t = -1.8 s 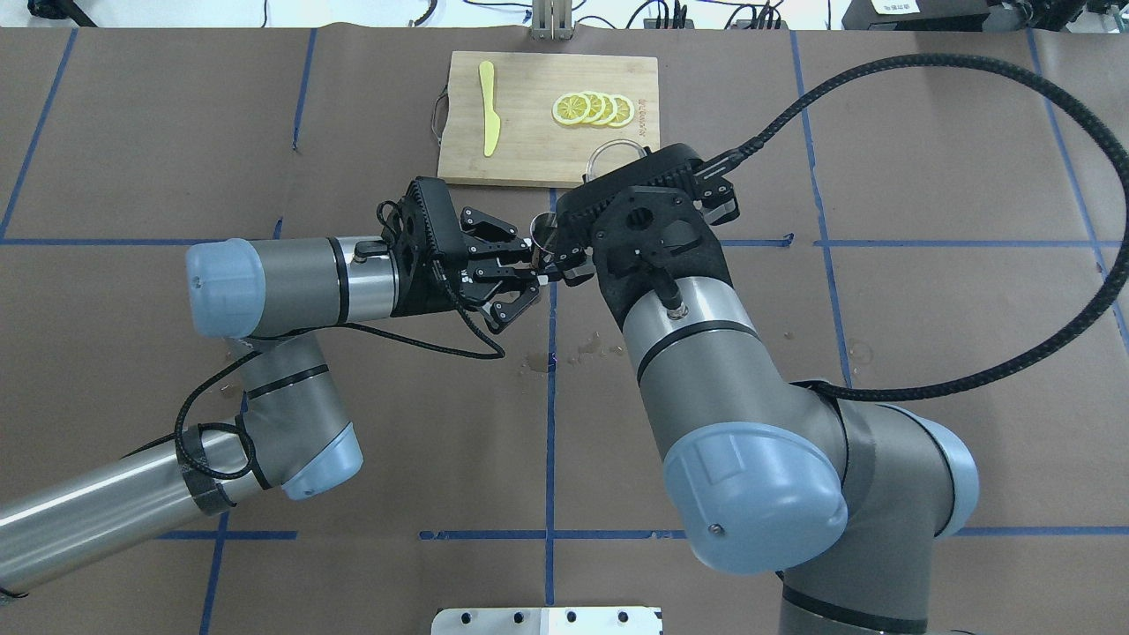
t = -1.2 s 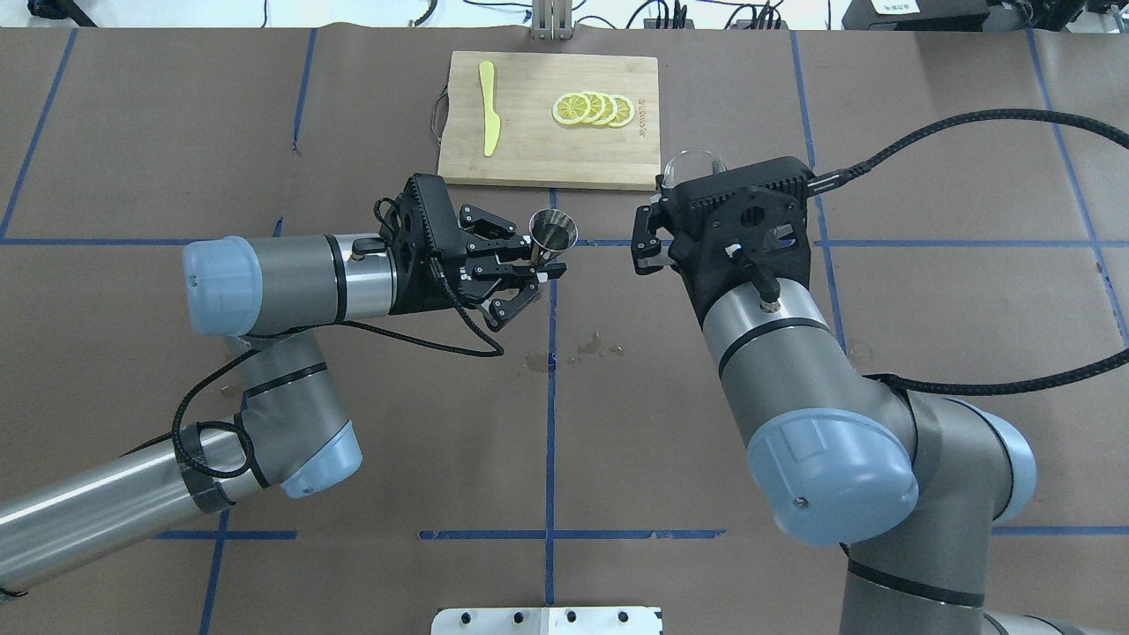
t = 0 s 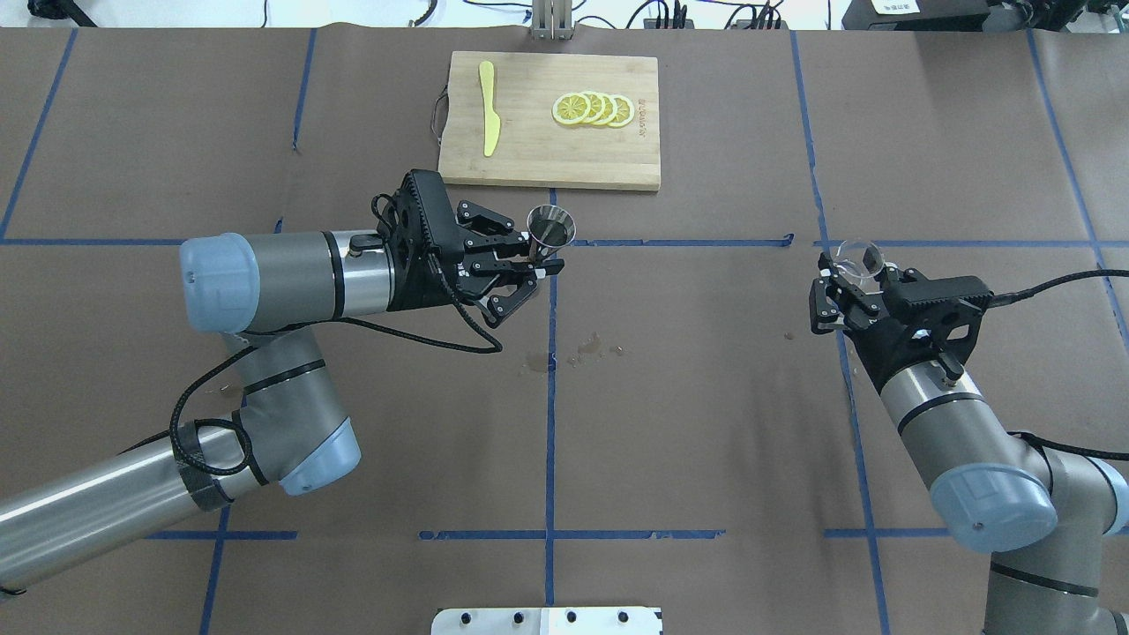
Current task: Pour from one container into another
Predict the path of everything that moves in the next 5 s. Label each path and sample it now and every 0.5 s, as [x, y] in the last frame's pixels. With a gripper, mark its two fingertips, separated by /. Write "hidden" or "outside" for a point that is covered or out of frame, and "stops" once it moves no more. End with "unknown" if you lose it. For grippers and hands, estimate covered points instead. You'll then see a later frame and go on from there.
small clear glass cup: [854, 266] [858, 290] [862, 313] [863, 327] stops
robot's right gripper: [856, 269]/[899, 266] [888, 293]/[927, 292] [882, 315]/[921, 313] [876, 329]/[914, 326] [871, 332]/[909, 329] [870, 332]/[908, 329] [870, 333]/[911, 330] [866, 335]/[916, 331] [854, 338]/[925, 332] [845, 317]/[920, 309] [880, 261]/[956, 250]

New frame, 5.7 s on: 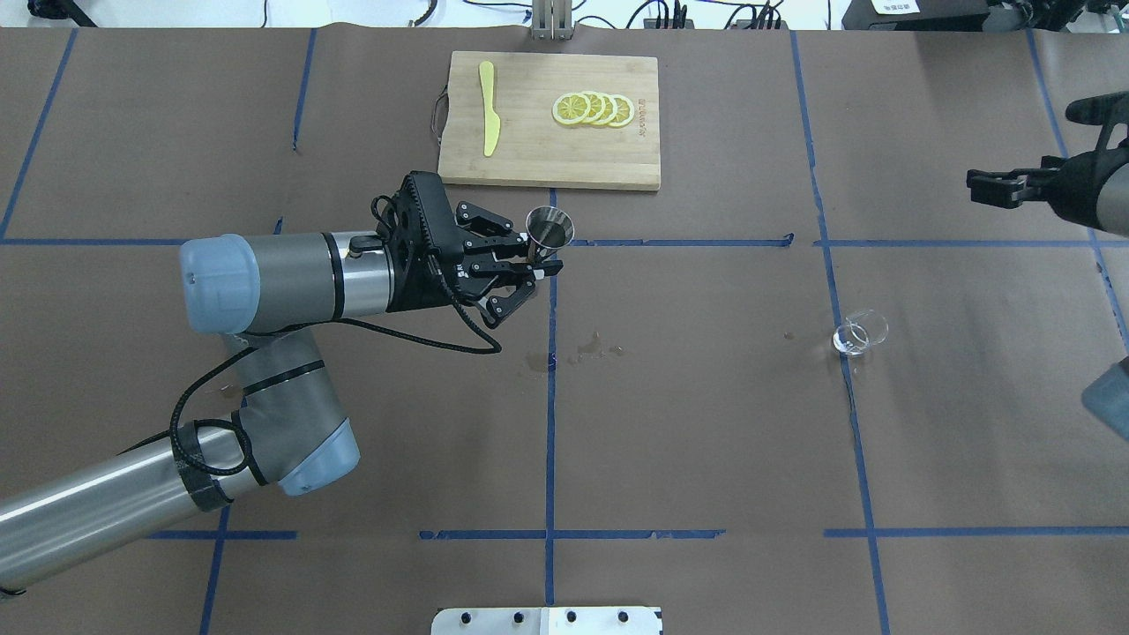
steel double-cone jigger: [549, 240] [548, 240] [547, 240] [532, 233] [449, 214] [331, 199] [245, 179] [218, 177] [215, 206] [205, 232] [162, 238]
robot's left gripper: [568, 255]/[574, 272] [568, 254]/[573, 271] [566, 254]/[571, 272] [560, 250]/[565, 268] [478, 213]/[483, 230] [370, 205]/[376, 220] [278, 164]/[288, 173] [252, 162]/[266, 166] [239, 186]/[254, 186] [236, 227]/[250, 223] [189, 221]/[203, 216]
robot's right gripper: [1023, 192]/[1101, 181] outside outside outside outside stops

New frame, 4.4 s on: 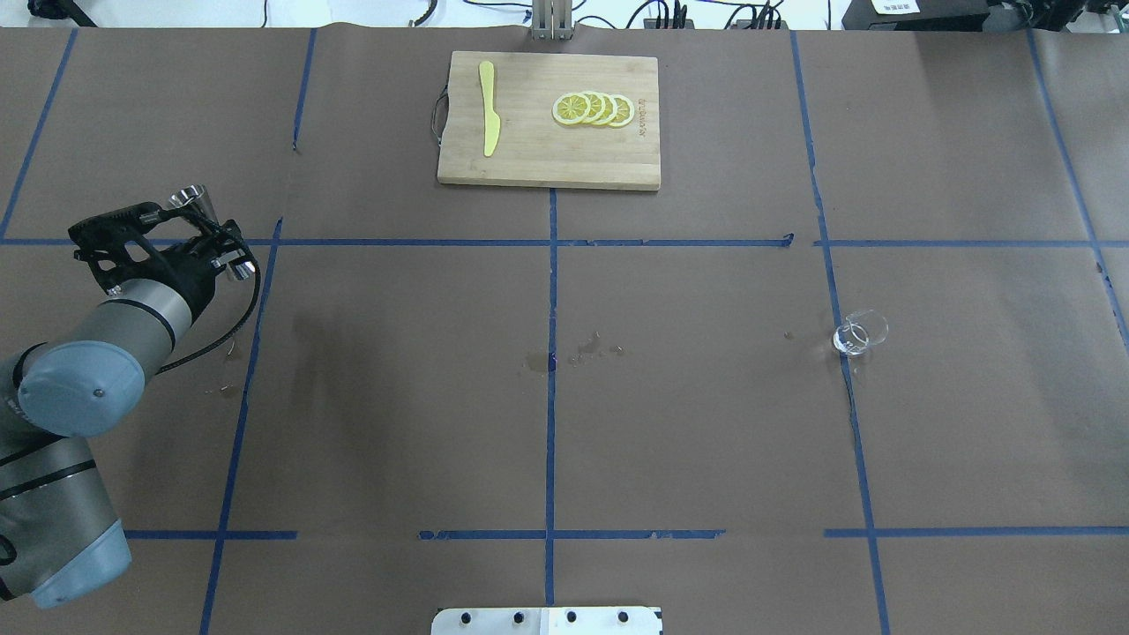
steel double-cone jigger: [212, 231] [169, 238] [149, 250] [173, 285] [201, 317] [209, 339] [210, 347] stops
robot's left gripper: [237, 221]/[251, 218] [198, 225]/[212, 221] [165, 226]/[181, 222] [190, 261]/[206, 259] [215, 293]/[231, 292] [225, 314]/[241, 313] [229, 323]/[244, 322] [229, 325]/[244, 324] [218, 326]/[254, 325] [200, 332]/[265, 330] [199, 326]/[263, 324]

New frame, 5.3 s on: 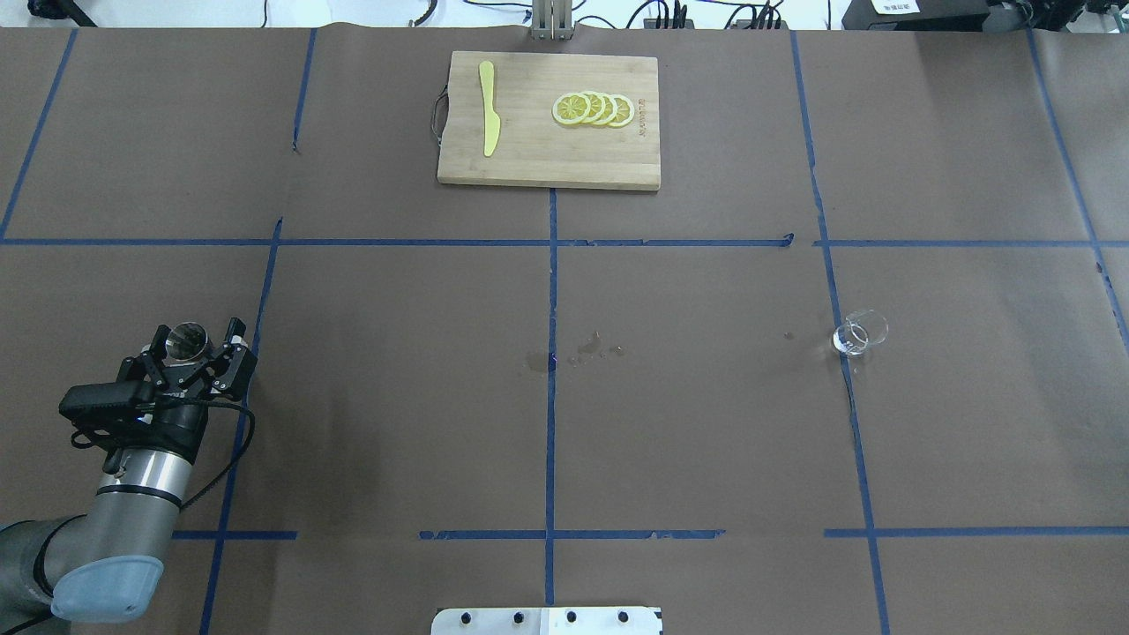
robot's left gripper: [189, 319]/[253, 315] [170, 303]/[236, 299] [98, 272]/[168, 276] [106, 248]/[177, 266] [131, 239]/[205, 262] [193, 201]/[275, 235] [253, 110]/[332, 156] outside/[186, 60] outside outside outside

